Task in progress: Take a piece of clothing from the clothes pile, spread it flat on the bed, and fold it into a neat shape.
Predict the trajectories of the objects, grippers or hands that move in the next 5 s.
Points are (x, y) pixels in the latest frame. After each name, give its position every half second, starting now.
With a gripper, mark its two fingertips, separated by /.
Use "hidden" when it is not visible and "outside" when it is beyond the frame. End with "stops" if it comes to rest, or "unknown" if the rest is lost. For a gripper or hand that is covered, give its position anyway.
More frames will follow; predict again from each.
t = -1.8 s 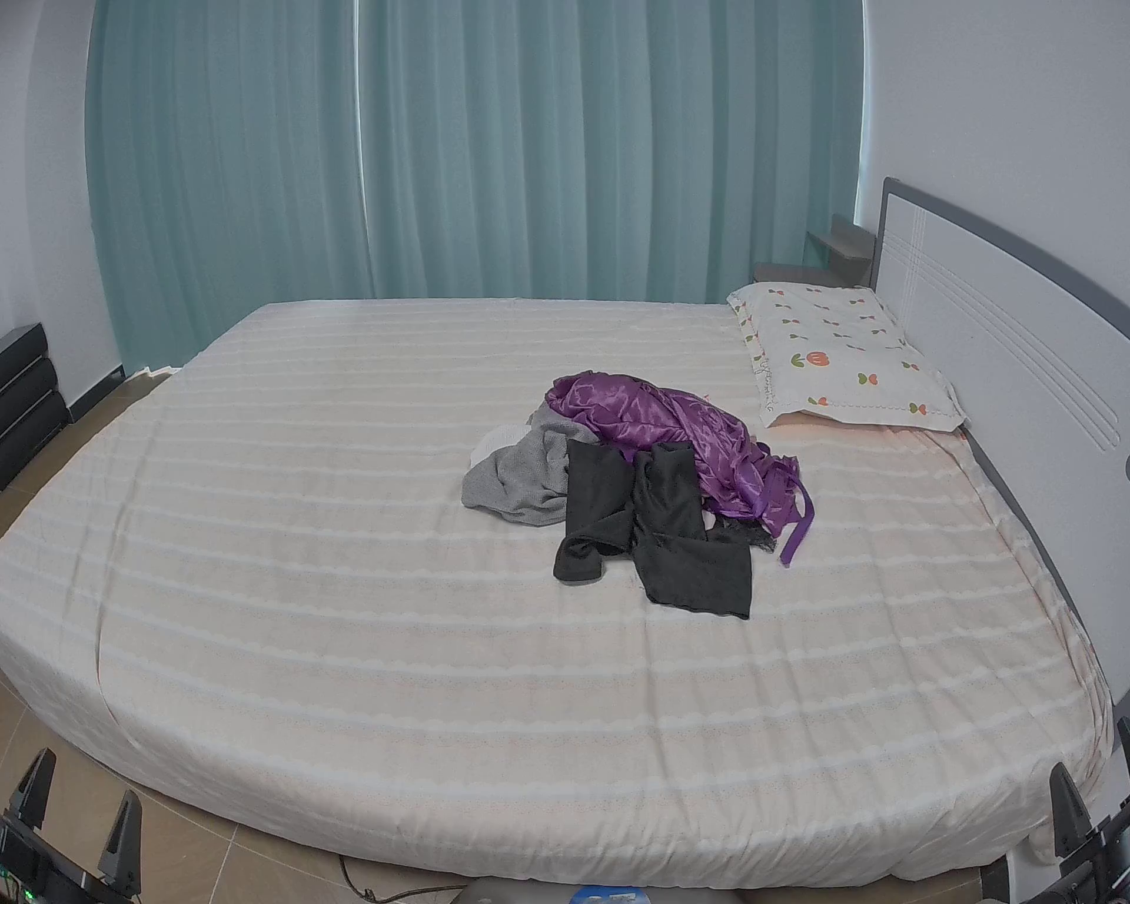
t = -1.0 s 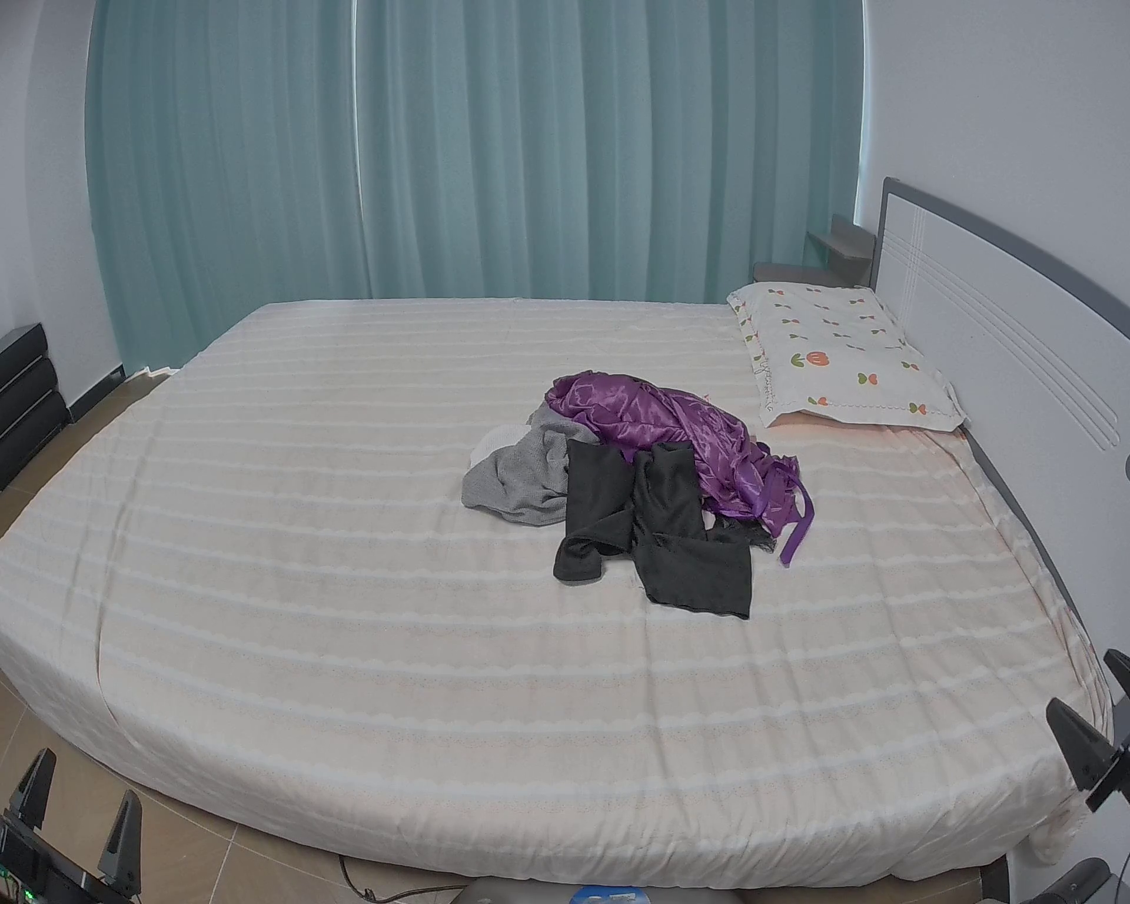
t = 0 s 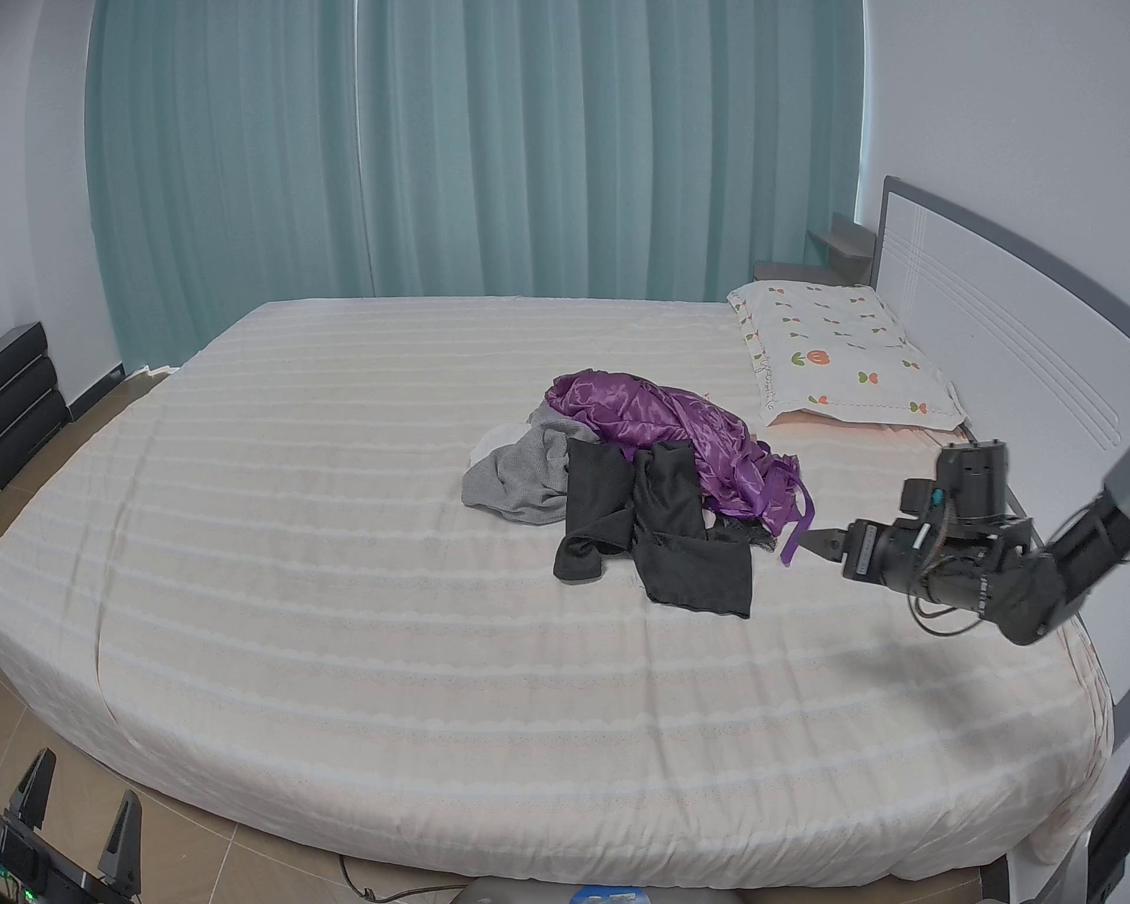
black T-shirt: (652, 528) (652, 528) (652, 528) (650, 528) (648, 528) (657, 534) (677, 584) (704, 632) (722, 656) stops
robot's left gripper: (52, 751)/(130, 792) (52, 751)/(130, 792) (52, 751)/(130, 792) (52, 751)/(130, 792) (51, 751)/(130, 792) (51, 751)/(130, 792) (52, 751)/(130, 792) (52, 751)/(130, 792) (52, 751)/(131, 793) (38, 739)/(111, 778) (44, 675)/(109, 711)
robot's right gripper: (803, 539)/(868, 554) (730, 562)/(788, 582) (701, 554)/(756, 578) (686, 570)/(722, 583) (704, 587)/(707, 588) (719, 584)/(722, 586) (747, 541)/(751, 544) (800, 508)/(802, 511) (821, 499)/(822, 503) stops

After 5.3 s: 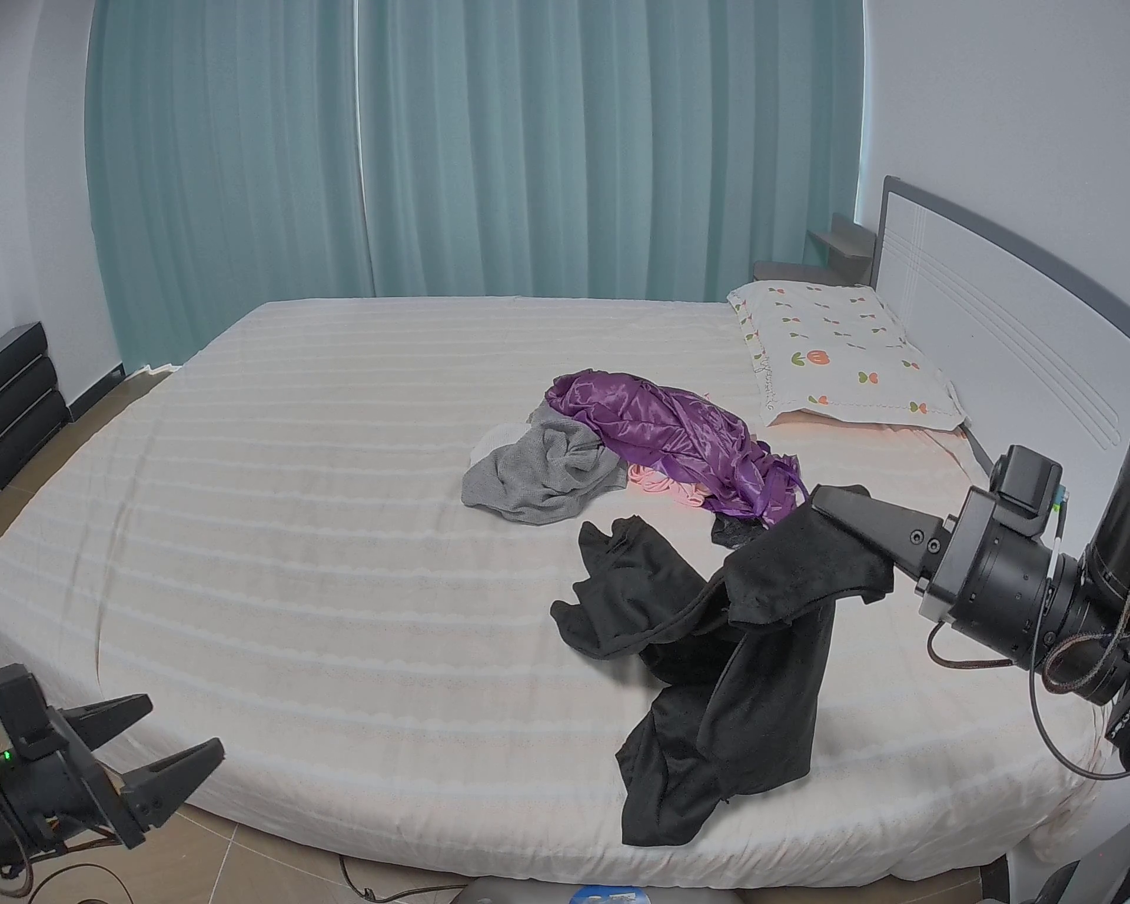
black T-shirt: (726, 655) (727, 653) (728, 651) (729, 648) (729, 648) (725, 645) (716, 638) (691, 585) (653, 547) (631, 631) (625, 666)
robot's left gripper: (146, 699)/(215, 744) (271, 685)/(348, 712) (402, 696)/(483, 723) (496, 666)/(573, 691) (543, 626)/(615, 655) (587, 627)/(598, 631) (534, 611)/(538, 611) (443, 509)/(448, 508) (342, 430)/(347, 427) (382, 572)/(387, 570) (390, 633)/(395, 631)
robot's right gripper: (822, 499)/(824, 502) (825, 493)/(827, 497) (830, 486)/(832, 490) (834, 474)/(836, 478) (831, 480)/(832, 483) (833, 479)/(835, 482) (842, 477)/(845, 481) (833, 398)/(835, 402) (850, 296)/(853, 300) (794, 482)/(797, 485) (789, 550)/(793, 553)

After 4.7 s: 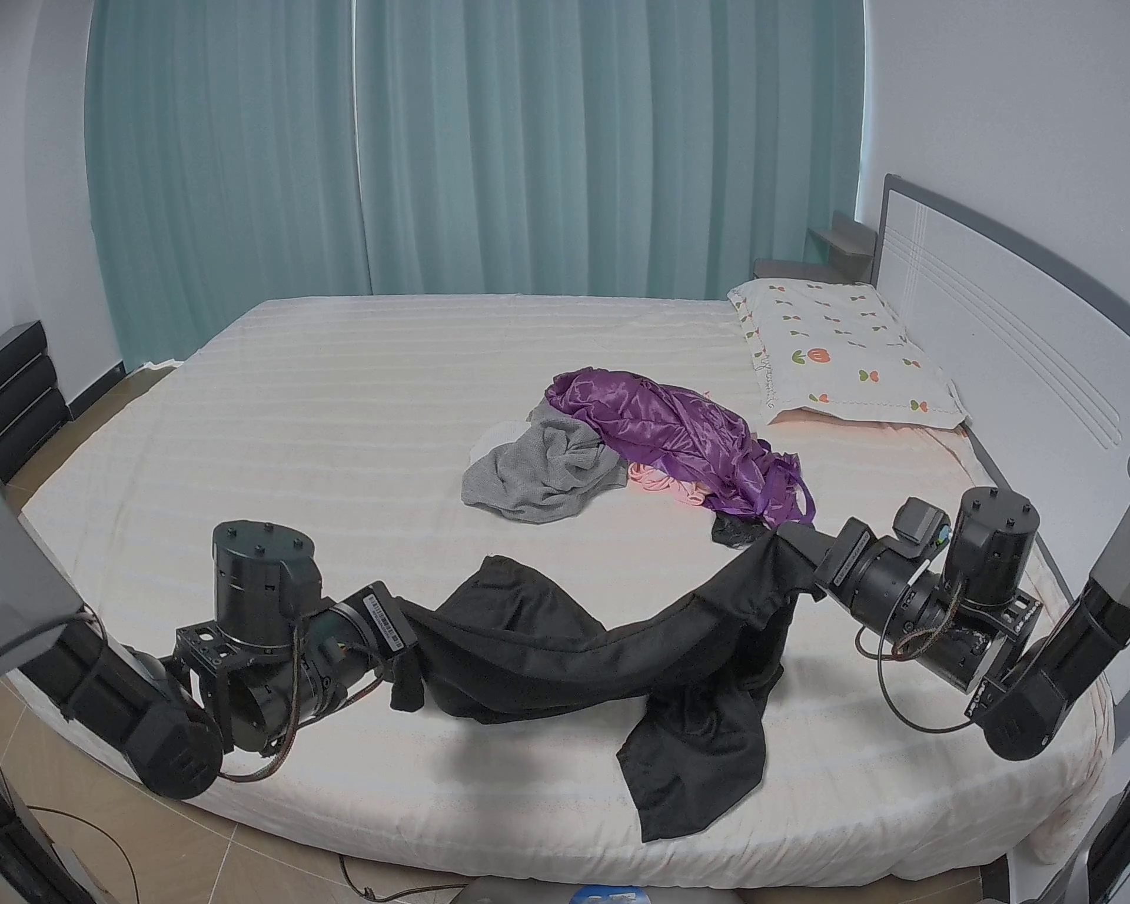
black T-shirt: (627, 664) (623, 667) (621, 646) (618, 637) (636, 634) (660, 629) (669, 634) (677, 639) (685, 644) (685, 649) (679, 635)
robot's left gripper: (394, 606)/(398, 603) (386, 643)/(390, 641) (385, 644)/(389, 641) (380, 619)/(384, 617) (376, 611)/(380, 609) (373, 607)/(377, 605) stops
robot's right gripper: (785, 530)/(788, 533) (802, 545)/(805, 548) (808, 543)/(811, 546) (800, 552)/(803, 555) (802, 540)/(805, 543) (802, 538)/(805, 541) (803, 537)/(805, 540) (803, 536)/(806, 539) (803, 536)/(806, 539) (803, 538)/(806, 541) (811, 525)/(814, 528)

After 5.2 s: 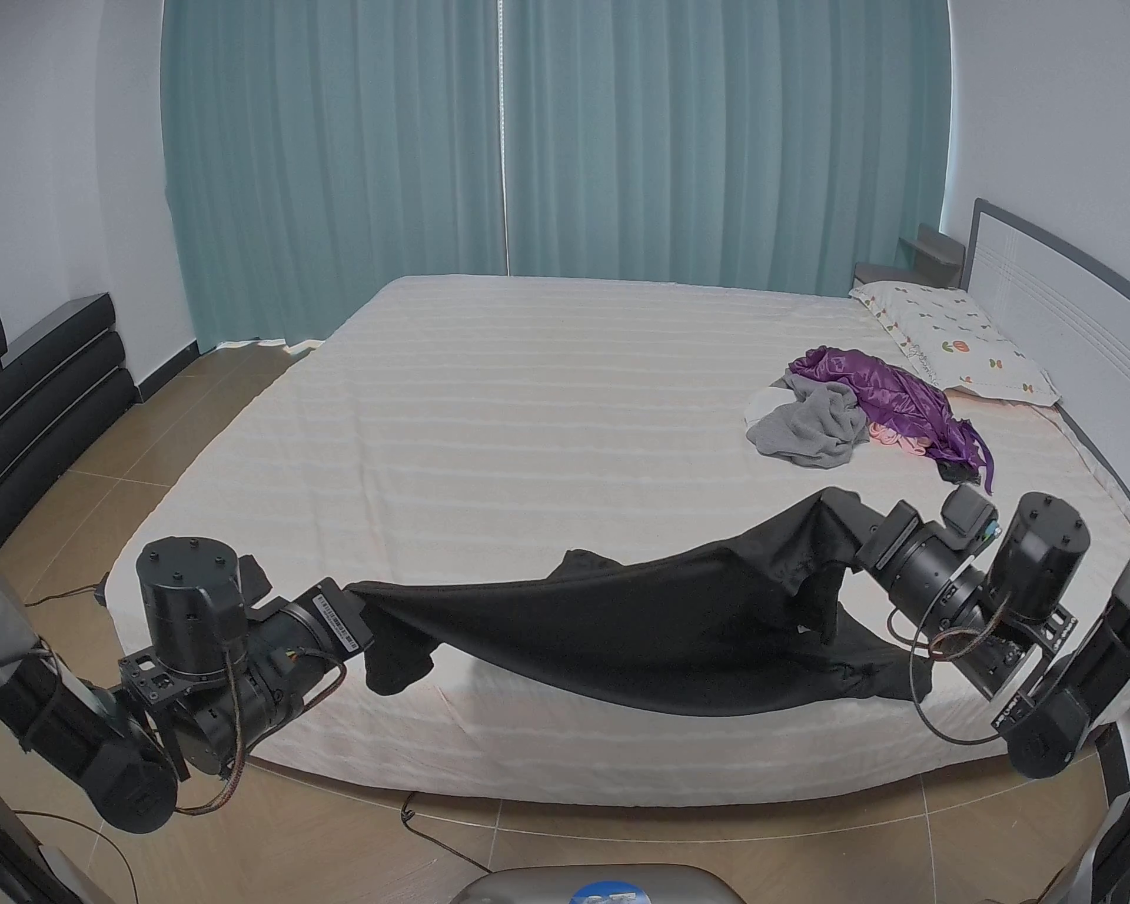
black T-shirt: (674, 623) (657, 553) (647, 513) (635, 547) (633, 605) (631, 647) (631, 668) (631, 685) (628, 689) (628, 695) (632, 701)
robot's left gripper: (358, 591)/(362, 588) (311, 505)/(315, 502) (340, 395)/(345, 391) (380, 391)/(384, 387) (422, 448)/(426, 445) (442, 504)/(446, 502) (438, 532)/(442, 530) (449, 541)/(453, 539) (427, 566)/(478, 534) (397, 559)/(453, 519) (399, 579)/(455, 539)
robot's right gripper: (829, 497)/(832, 501) (920, 327)/(922, 331) (914, 256)/(917, 260) (869, 277)/(872, 280) (831, 362)/(834, 365) (812, 429)/(815, 432) (792, 472)/(795, 474) (779, 489)/(783, 491) (745, 497)/(795, 522) (770, 474)/(816, 509) (768, 510)/(812, 547)

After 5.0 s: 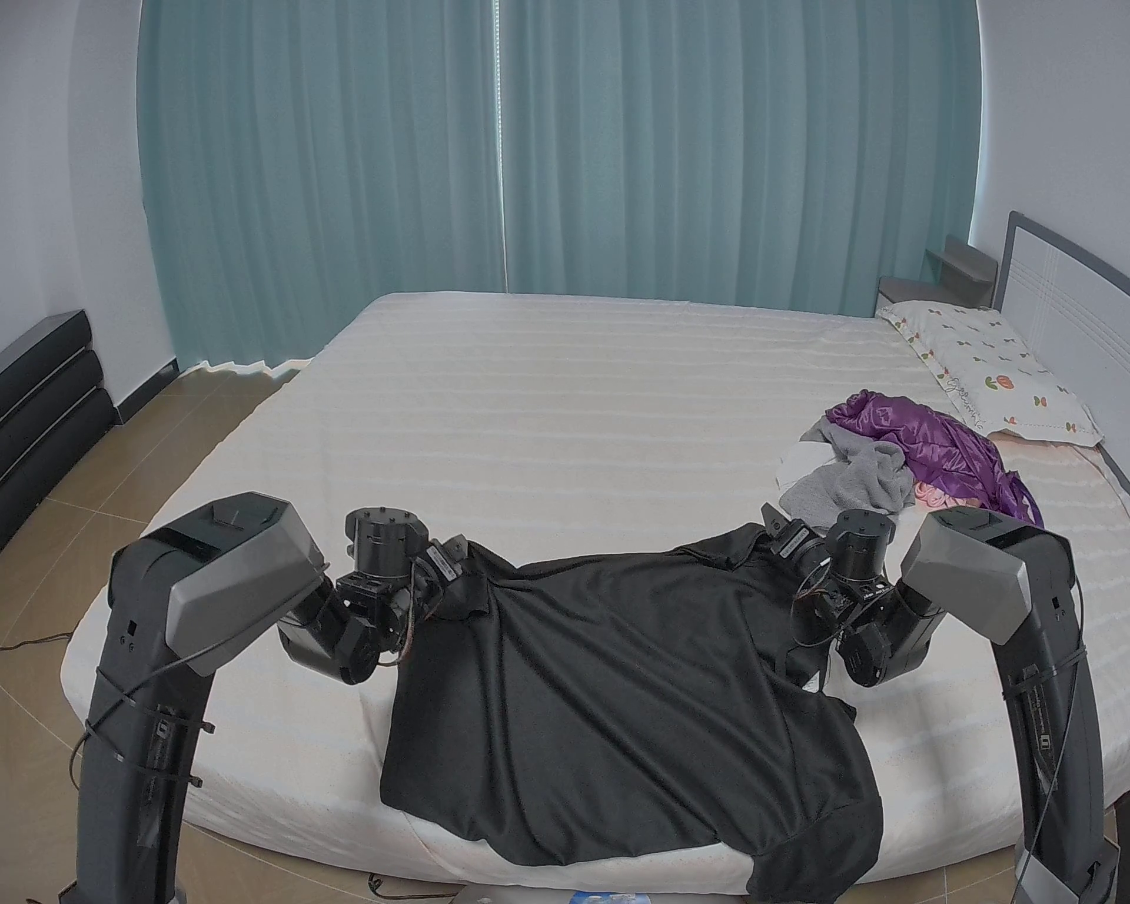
black T-shirt: (632, 701) (632, 701) (632, 701) (634, 683) (636, 671) (633, 668) (623, 671) (612, 673) (604, 675) (599, 677) (595, 678)
robot's left gripper: (399, 579)/(455, 539) (369, 586)/(416, 534) (347, 652)/(398, 598) (360, 702)/(410, 644) (363, 702)/(410, 641) (362, 705)/(409, 644) (349, 737)/(409, 692) (344, 749)/(409, 713) (363, 734)/(367, 732) (336, 720)/(340, 718) (298, 729)/(364, 703)
robot's right gripper: (768, 510)/(812, 547) (771, 528)/(809, 574) (797, 583)/(836, 630) (813, 615)/(852, 661) (810, 622)/(851, 667) (808, 624)/(849, 669) (807, 629)/(848, 673) (804, 636)/(846, 679) (803, 640)/(845, 683) stops

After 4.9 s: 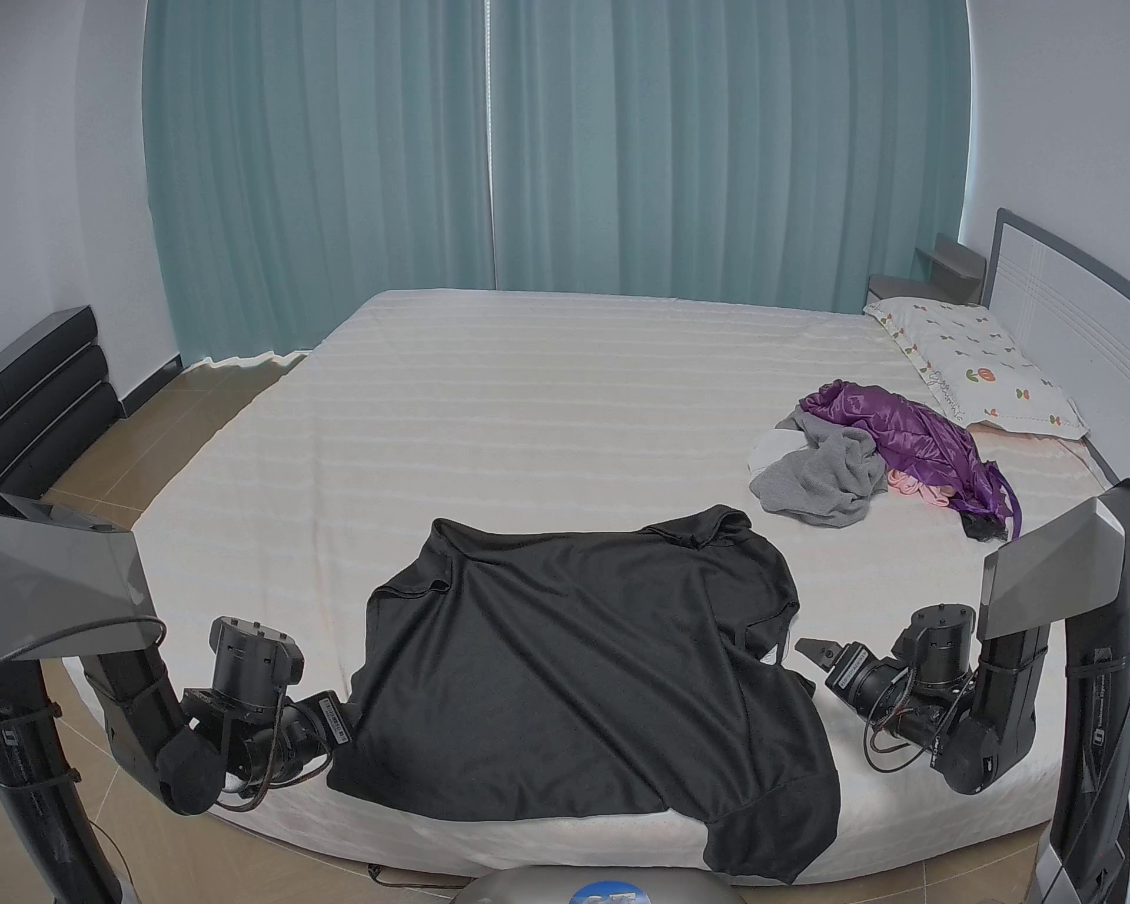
black T-shirt: (595, 678) (595, 678) (595, 678) (600, 679) (611, 683) (616, 685) (616, 685) (619, 686) (636, 693) (641, 718) (641, 724)
robot's left gripper: (311, 726)/(353, 710) (301, 730)/(370, 701) (304, 732)/(373, 704) (304, 734)/(373, 705) (302, 733)/(371, 704) (303, 729)/(371, 700) (302, 709)/(367, 673) (305, 702)/(367, 661) (309, 699)/(371, 657) (319, 704)/(380, 661) (378, 639)/(433, 589)
robot's right gripper: (801, 645)/(844, 686) (799, 668)/(848, 700) (789, 700)/(824, 715) (828, 706)/(831, 707) (861, 710)/(864, 711) (839, 698)/(892, 715) (846, 650)/(896, 676) (846, 644)/(895, 672) (842, 646)/(892, 673) (838, 650)/(888, 677) (830, 654)/(879, 683)

